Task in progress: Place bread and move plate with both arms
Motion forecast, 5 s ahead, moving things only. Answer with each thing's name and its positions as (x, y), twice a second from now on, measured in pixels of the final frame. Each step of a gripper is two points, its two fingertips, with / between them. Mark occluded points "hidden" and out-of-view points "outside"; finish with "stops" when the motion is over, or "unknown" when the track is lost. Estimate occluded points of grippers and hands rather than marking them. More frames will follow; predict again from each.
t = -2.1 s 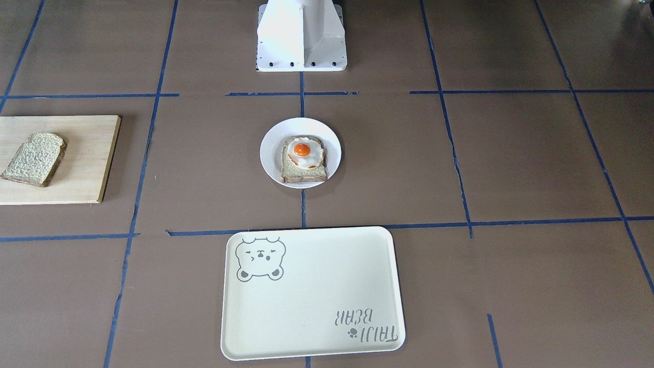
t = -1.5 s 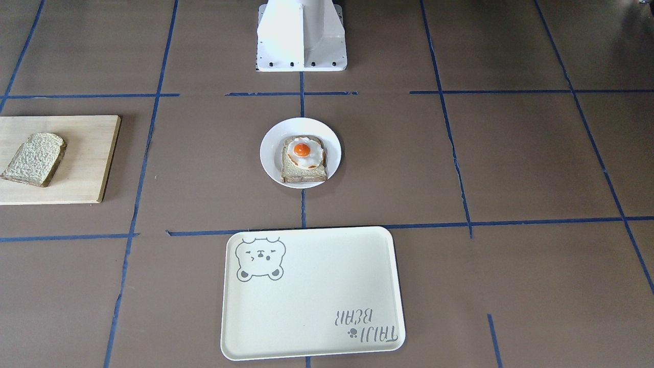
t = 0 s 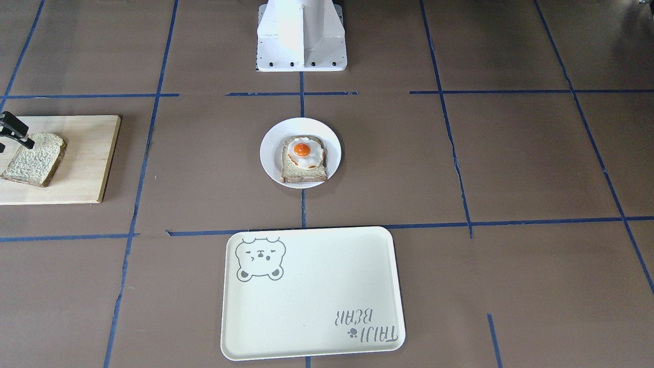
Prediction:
plain bread slice: (35, 158) (35, 158) (35, 158) (36, 158) (43, 157) (51, 154) (57, 152) (67, 153) (89, 158) (132, 157) (207, 150)
robot's right gripper: (33, 147)/(6, 151) (39, 147)/(14, 151) (40, 148)/(18, 151) (37, 150)/(26, 151) (34, 151)/(31, 151) (37, 147)/(36, 147) (39, 143)/(39, 143) (40, 138)/(40, 138) (51, 139)/(50, 140) (118, 146)/(117, 147) (231, 141)/(231, 141)

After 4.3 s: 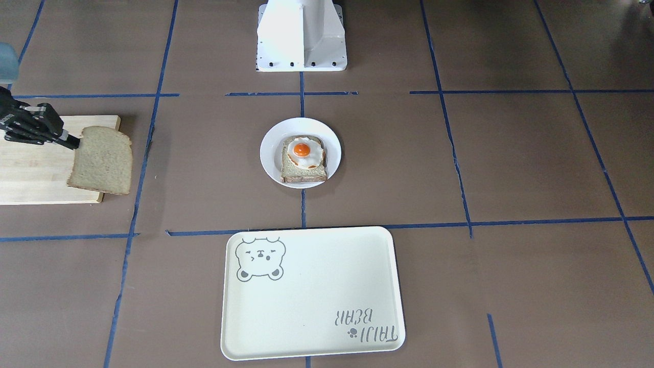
plain bread slice: (102, 160) (177, 153) (251, 145) (309, 139) (311, 141) (308, 145) stops
robot's right gripper: (80, 146)/(79, 146) (187, 145)/(186, 145) (274, 131)/(274, 131) (296, 123)/(295, 123) (297, 126)/(296, 126) (290, 134)/(289, 135) (287, 138)/(287, 138) (287, 139)/(283, 140) (278, 146)/(252, 155) (214, 171)/(178, 180) (89, 172)/(47, 186)

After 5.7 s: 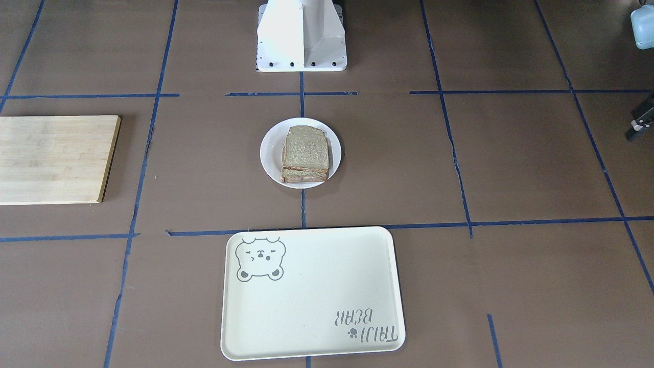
robot's left gripper: outside/(631, 138) (566, 145)/(536, 132) (461, 141)/(435, 127) (402, 136)/(380, 122) (359, 138)/(340, 124) (341, 136)/(324, 123) (338, 140)/(327, 132) (339, 142)/(328, 135) (341, 144)/(330, 137) (340, 146)/(332, 142) (333, 149)/(329, 147)

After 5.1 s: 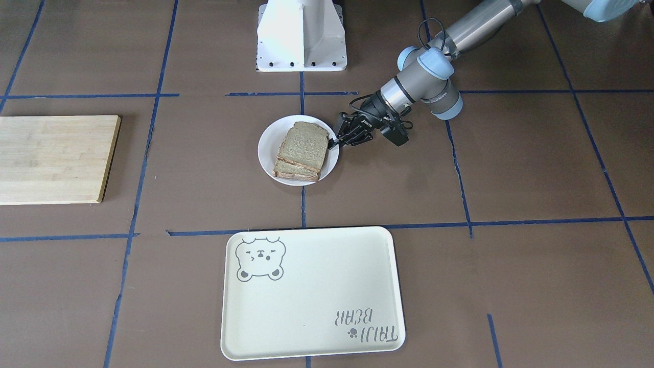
plain bread slice: (304, 146) (297, 147) (297, 163) (310, 210) (324, 256) (323, 286) (319, 308) (316, 306) (312, 304) stops
white round plate: (298, 150) (293, 151) (293, 168) (305, 215) (317, 262) (316, 292) (313, 313) stops
bread slice with egg: (299, 157) (294, 159) (295, 177) (309, 226) (323, 275) (323, 305) (321, 327) stops
robot's left gripper: (332, 149)/(327, 147) (326, 147)/(323, 145) (321, 147)/(320, 146) (330, 168)/(329, 168) (347, 236)/(346, 237) (361, 279)/(360, 279) (342, 284)/(341, 285) (339, 277)/(336, 280) (362, 254)/(348, 261) (387, 239)/(358, 243) (440, 223)/(403, 221)

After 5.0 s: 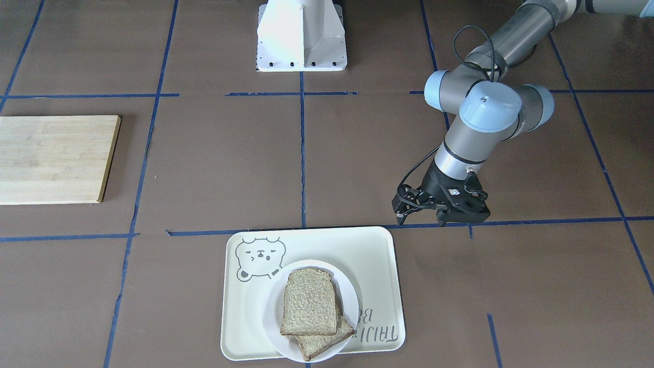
robot's left gripper: (439, 223)/(401, 221) (527, 203)/(485, 195) (641, 178)/(598, 166) outside/(648, 134) outside/(653, 112) outside stops

